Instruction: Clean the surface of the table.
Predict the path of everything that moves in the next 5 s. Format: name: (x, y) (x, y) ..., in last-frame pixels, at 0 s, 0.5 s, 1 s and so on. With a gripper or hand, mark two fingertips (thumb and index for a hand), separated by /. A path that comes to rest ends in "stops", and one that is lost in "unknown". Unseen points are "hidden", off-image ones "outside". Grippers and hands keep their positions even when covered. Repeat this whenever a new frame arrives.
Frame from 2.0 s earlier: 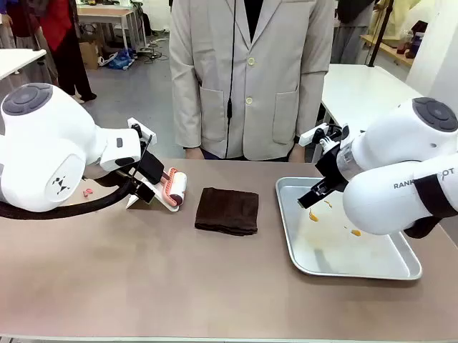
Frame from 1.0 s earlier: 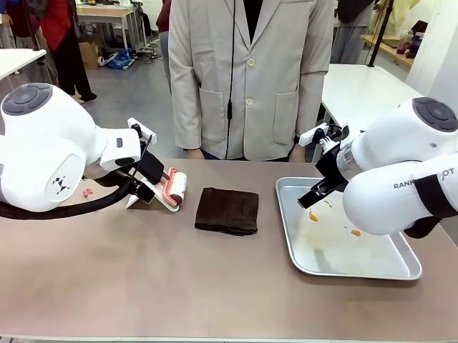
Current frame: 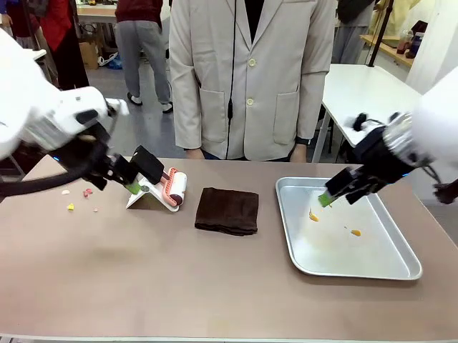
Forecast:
robot's left gripper: (138, 194)/(108, 188) (76, 145)/(56, 161) outside outside outside outside (59, 109)/(39, 134) (103, 131)/(78, 147) (119, 138)/(93, 150) (118, 139)/(93, 150) (133, 138)/(108, 149)
robot's right gripper: (346, 201)/(321, 202) (403, 190)/(388, 170) outside outside outside outside (393, 170)/(374, 148) (308, 191)/(275, 179) (291, 196)/(257, 185) (291, 196)/(257, 184) (271, 196)/(238, 186)

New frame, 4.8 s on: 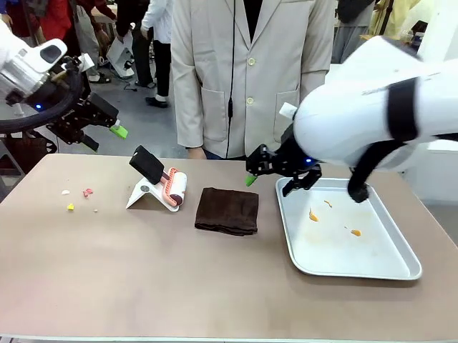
pink lint roller with black handle: (160, 177) (160, 177) (160, 177) (160, 177) (160, 177) (160, 177) (160, 177) (160, 177) (161, 176) (164, 166) (169, 145)
dark brown cloth: (227, 212) (227, 212) (227, 212) (227, 212) (227, 212) (227, 212) (226, 212) (227, 212) (227, 212) (227, 208) (233, 187)
robot's left gripper: (126, 138)/(100, 149) (140, 143)/(116, 153) (154, 151)/(131, 162) (157, 156)/(134, 168) (155, 157)/(132, 170) (154, 157)/(131, 170) (148, 166)/(144, 168) (150, 164)/(143, 168) (150, 163)/(144, 167) (153, 155)/(147, 158) (158, 136)/(153, 141)
robot's right gripper: (281, 194)/(248, 182) (260, 200)/(230, 190) (257, 206)/(227, 196) (258, 209)/(228, 200) (260, 214)/(230, 207) (259, 212)/(229, 206) (248, 213)/(239, 211) (245, 212)/(238, 210) (243, 211)/(240, 211) (241, 208)/(238, 207) (235, 171)/(233, 169)

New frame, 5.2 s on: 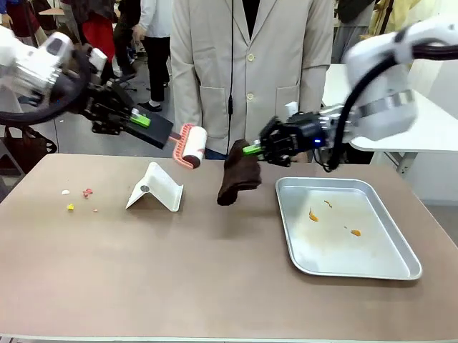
pink lint roller with black handle: (167, 138) (79, 125) (4, 152) (2, 159) (1, 163) stops
dark brown cloth: (239, 171) (297, 173) (368, 191) (391, 205) (401, 211) (400, 211) (401, 211) (401, 211) (401, 211) (399, 212) (389, 213)
hand on the right: (291, 161)/(296, 169) outside (293, 161)/(298, 170) (293, 162)/(297, 170) (292, 162)/(296, 171) (291, 162)/(296, 171) (284, 150)/(281, 159) (297, 137)/(313, 156) (300, 135)/(321, 156) (299, 136)/(320, 156) (296, 137)/(317, 157)
robot's left gripper: (149, 126)/(145, 132) (47, 107)/(48, 116) outside outside stops
robot's right gripper: (246, 156)/(245, 153) (310, 155)/(311, 152) (385, 173)/(386, 169) (415, 192)/(417, 189) (412, 195)/(414, 192) (412, 195)/(414, 192) (412, 195)/(414, 192) (412, 195)/(414, 192) (412, 195)/(414, 192) (410, 197)/(412, 194) (399, 204)/(399, 202)

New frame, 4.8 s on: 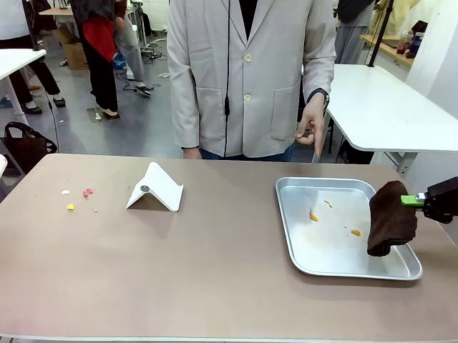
dark brown cloth: (391, 218) (384, 204) (376, 208) (370, 214) (363, 220) (357, 221) (345, 220) (335, 219) (326, 217) (324, 214) (334, 210)
hand on the left: (202, 164)/(195, 174) (201, 165)/(195, 174) (199, 165)/(193, 174) (195, 166)/(188, 175) (188, 168)/(182, 177) (187, 171)/(181, 180) outside outside outside (206, 164)/(200, 173) (209, 163)/(203, 173)
hand on the right: (297, 136)/(318, 157) (296, 137)/(316, 157) (294, 138)/(314, 158) (291, 139)/(312, 160) (285, 155)/(295, 166) (280, 162)/(286, 169) (282, 164)/(287, 172) (285, 163)/(290, 171) (287, 161)/(292, 170) (290, 161)/(295, 169) (294, 163)/(298, 171)
robot's right gripper: (401, 203)/(402, 200) (391, 195)/(390, 194) (379, 197)/(376, 197) (371, 209)/(369, 209) (359, 221)/(356, 221) (350, 222)/(348, 222) (333, 220)/(331, 219) (309, 218)/(307, 218) (303, 219)/(301, 219) (307, 212)/(305, 212) (320, 206)/(318, 206)

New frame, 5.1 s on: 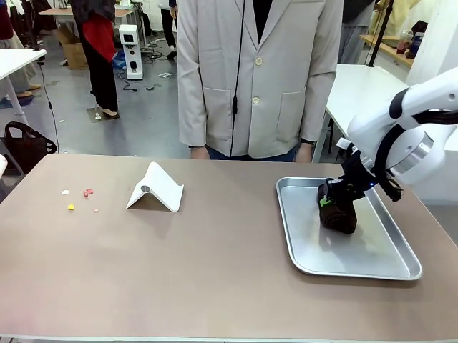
pink lint roller with black handle: (1, 164) (1, 164) (1, 164) (1, 164) (1, 164) (1, 164) (1, 164) (1, 164) (1, 164) (2, 168) (5, 176)
dark brown cloth: (337, 209) (354, 212) (361, 225) (346, 231) (337, 216) (379, 197) (418, 187) (408, 187) stops
robot's right gripper: (324, 206)/(322, 205) (344, 209)/(341, 208) (354, 230)/(352, 230) (336, 234)/(336, 234) (341, 209)/(341, 208) (385, 173)/(386, 170) (422, 166)/(423, 162) (414, 167)/(415, 163) stops

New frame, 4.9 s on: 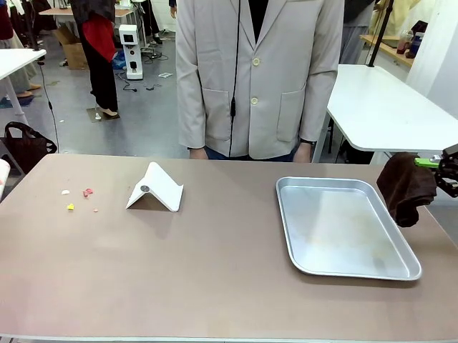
pink lint roller with black handle: (3, 174) (12, 185) (19, 194) (19, 197) (25, 197) (41, 193) (68, 188) (79, 184) (64, 154) (42, 161) (20, 180)
yellow paper scrap: (70, 207) (70, 207) (70, 207) (70, 207) (70, 207) hidden (100, 191) (112, 191) (104, 160) (75, 166) (42, 184)
white paper scrap: (65, 192) (65, 192) (65, 192) (65, 192) (65, 192) hidden (107, 177) (114, 180) (108, 146) (85, 148) (58, 162)
robot's left gripper: outside outside outside outside outside (19, 187)/(15, 193) (50, 181)/(46, 187) (63, 179)/(59, 184) (48, 149)/(47, 155) outside outside

